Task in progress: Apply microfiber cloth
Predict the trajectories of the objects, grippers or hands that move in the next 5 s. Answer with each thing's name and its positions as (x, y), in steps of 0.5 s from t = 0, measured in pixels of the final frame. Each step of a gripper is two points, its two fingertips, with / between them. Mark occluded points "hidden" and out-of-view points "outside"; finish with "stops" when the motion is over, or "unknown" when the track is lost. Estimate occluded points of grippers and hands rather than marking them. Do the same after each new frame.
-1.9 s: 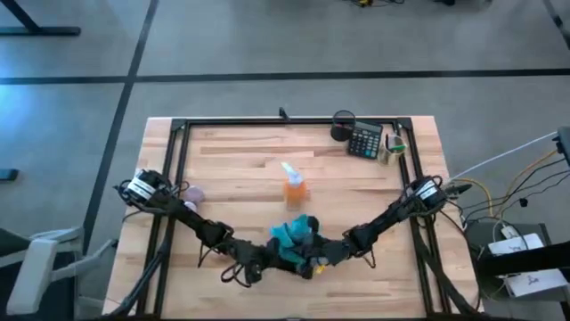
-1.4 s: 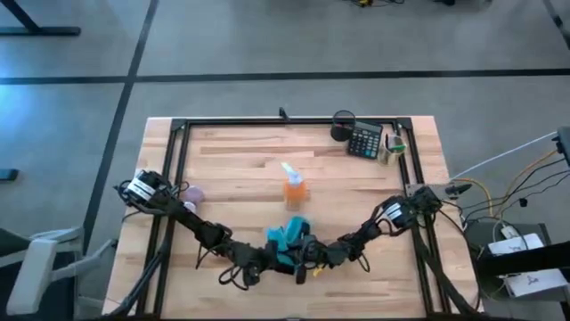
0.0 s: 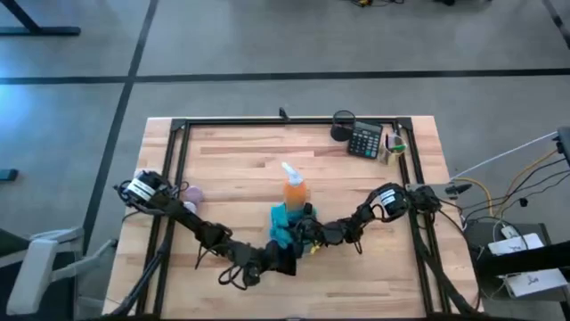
teal microfiber cloth: (288, 224) (281, 239) (279, 234) (287, 223) (291, 236) (294, 244) (295, 231) (294, 222) (300, 233) (307, 255) (310, 251)
smartphone with pink case: (284, 254) (283, 255) (287, 251) (286, 251) (285, 253) (284, 253) (285, 247) (284, 250) (283, 243) (283, 239) (286, 249)
right gripper: (283, 226)/(282, 231) (279, 242)/(278, 246) (275, 236)/(274, 241) (282, 223)/(281, 227) (287, 237)/(285, 241) (290, 245)/(288, 249) (290, 231)/(287, 235) (291, 223)/(288, 226) (298, 236)/(294, 240) (306, 253)/(304, 257) (308, 249)/(307, 253)

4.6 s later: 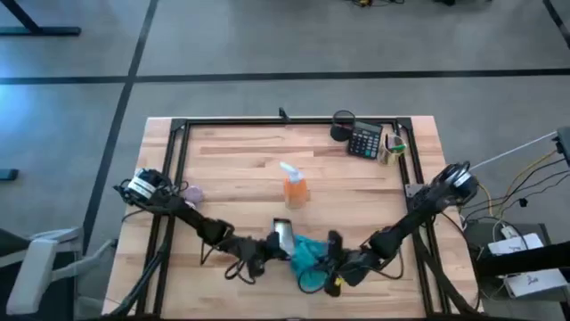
teal microfiber cloth: (309, 259) (310, 249) (302, 251) (298, 239) (308, 220) (311, 218) (291, 238) (284, 235) (286, 226) (300, 217) (305, 227)
smartphone with pink case: (283, 238) (286, 251) (287, 257) (288, 259) (288, 260) (288, 259) (288, 260) (288, 259) (287, 258) (284, 251) (277, 229)
left gripper: (288, 254)/(287, 257) (286, 266)/(285, 268) (286, 272)/(284, 274) (286, 275)/(284, 277) (286, 276)/(284, 278) (287, 276)/(285, 277) (286, 275)/(284, 277) (286, 273)/(285, 276) (286, 273)/(285, 275) (284, 264)/(282, 265) (279, 231)/(277, 231)
right gripper: (307, 256)/(305, 260) (309, 247)/(307, 251) (299, 251)/(298, 255) (296, 240)/(294, 245) (308, 221)/(306, 226) (311, 220)/(310, 224) (291, 238)/(290, 243) (283, 236)/(282, 240) (284, 227)/(283, 231) (300, 217)/(299, 221) (305, 226)/(304, 231)

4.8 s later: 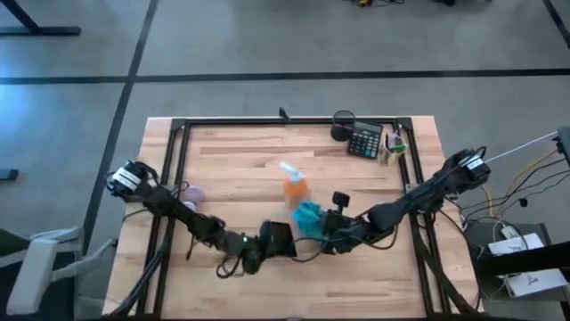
teal microfiber cloth: (310, 220) (298, 237) (277, 230) (264, 230) (260, 236) (256, 237) (273, 227) (275, 207) (266, 232) (261, 219) (261, 219)
smartphone with pink case: (280, 240) (274, 212) (268, 207) (266, 214) (267, 217) (270, 216) (271, 209) (270, 210) (269, 206) (273, 199) (273, 201)
left gripper: (282, 250)/(280, 250) (275, 204)/(273, 204) (270, 199)/(269, 198) (268, 211)/(268, 208) (269, 213)/(268, 210) (271, 209)/(269, 207) (271, 196)/(269, 197) (270, 196)/(268, 197) (269, 194)/(267, 195) (272, 190)/(270, 190) (273, 194)/(271, 192)
right gripper: (310, 219)/(309, 224) (298, 236)/(296, 241) (277, 230)/(276, 235) (264, 228)/(263, 233) (259, 233)/(258, 237) (256, 234)/(256, 238) (272, 225)/(271, 230) (273, 206)/(271, 210) (265, 231)/(263, 235) (261, 217)/(259, 221) (260, 216)/(258, 220)

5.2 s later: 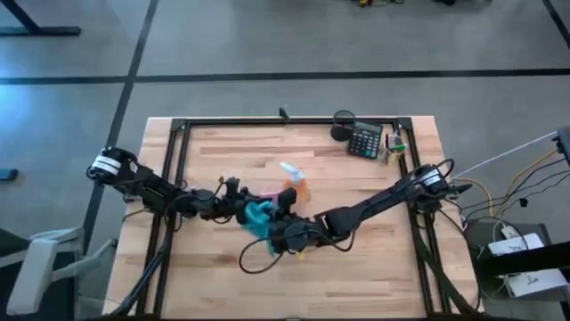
teal microfiber cloth: (260, 222) (262, 243) (263, 248) (261, 233) (259, 230) (258, 224) (263, 229) (266, 239) (264, 236) (264, 243) (270, 244)
smartphone with pink case: (272, 205) (267, 215) (263, 226) (258, 237) (257, 240) (258, 234) (257, 224) (249, 208) (254, 216) (263, 226) (271, 237)
left gripper: (273, 199)/(271, 197) (268, 203)/(266, 203) (264, 209)/(263, 211) (260, 219)/(258, 222) (258, 222)/(257, 225) (260, 217)/(258, 220) (259, 212)/(257, 213) (249, 199)/(247, 200) (256, 213)/(255, 211) (265, 227)/(265, 223) (272, 241)/(272, 235)
right gripper: (259, 218)/(257, 223) (263, 237)/(260, 242) (265, 240)/(262, 244) (263, 223)/(261, 228) (261, 220)/(258, 225) (259, 217)/(256, 221) (264, 226)/(261, 231) (265, 238)/(263, 242) (263, 236)/(262, 240) (263, 237)/(263, 242) (271, 237)/(270, 243)

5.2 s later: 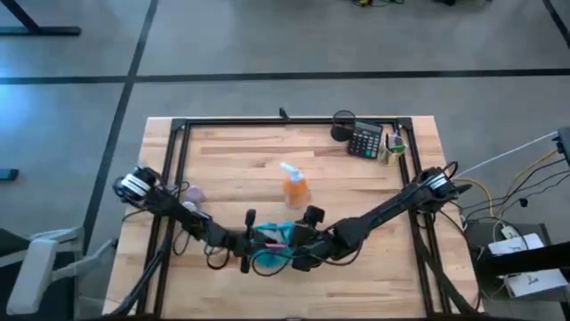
teal microfiber cloth: (273, 243) (274, 243) (273, 242) (272, 242) (272, 243) (273, 243) (268, 243) (265, 242) (261, 240) (258, 237) (256, 233)
smartphone with pink case: (274, 242) (271, 243) (271, 243) (271, 243) (271, 243) (272, 243) (271, 244) (265, 250) (260, 257) (259, 259) (266, 255)
left gripper: (275, 246)/(275, 241) (273, 246)/(271, 252) (268, 240)/(267, 254) (265, 231)/(265, 253) (266, 229)/(265, 251) (269, 224)/(265, 247) (262, 225)/(259, 248) (257, 227)/(254, 247) (253, 229)/(250, 247) (251, 237)/(249, 253) (252, 253)/(256, 270)
right gripper: (275, 237)/(274, 243) (276, 236)/(275, 244) (275, 235)/(274, 247) (272, 235)/(272, 250) (270, 243)/(272, 255) (275, 235)/(277, 248) (268, 231)/(270, 238) (262, 235)/(264, 241) (256, 238)/(258, 244) (254, 239)/(256, 244) (258, 236)/(260, 241)

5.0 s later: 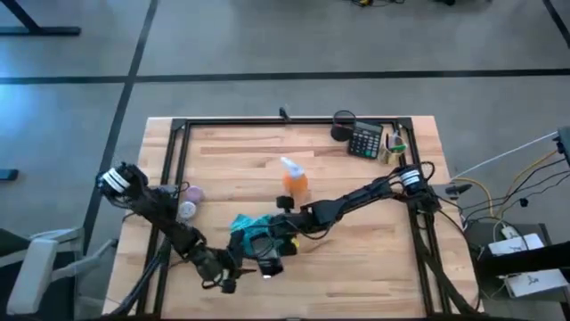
teal microfiber cloth: (256, 233) (264, 227) (262, 224) (261, 219) (259, 215) (262, 213) (265, 213) stops
smartphone with pink case: (266, 255) (266, 247) (258, 240) (257, 234) (256, 228) (257, 225) stops
left gripper: (252, 253)/(256, 270) (269, 239)/(266, 255) (267, 239)/(263, 252) (263, 240)/(261, 253) (258, 241)/(259, 253) (254, 238)/(255, 250) (249, 235)/(250, 246) (247, 234)/(247, 243) (250, 231)/(249, 240) (256, 226)/(253, 235) (260, 222)/(256, 236)
right gripper: (258, 236)/(260, 241) (264, 253)/(266, 258) (254, 254)/(256, 258) (253, 247)/(255, 250) (251, 240)/(254, 243) (252, 236)/(255, 239) (252, 233)/(256, 236) (253, 231)/(256, 235) (254, 233)/(257, 236) (256, 235)/(260, 239) (256, 237)/(260, 242)

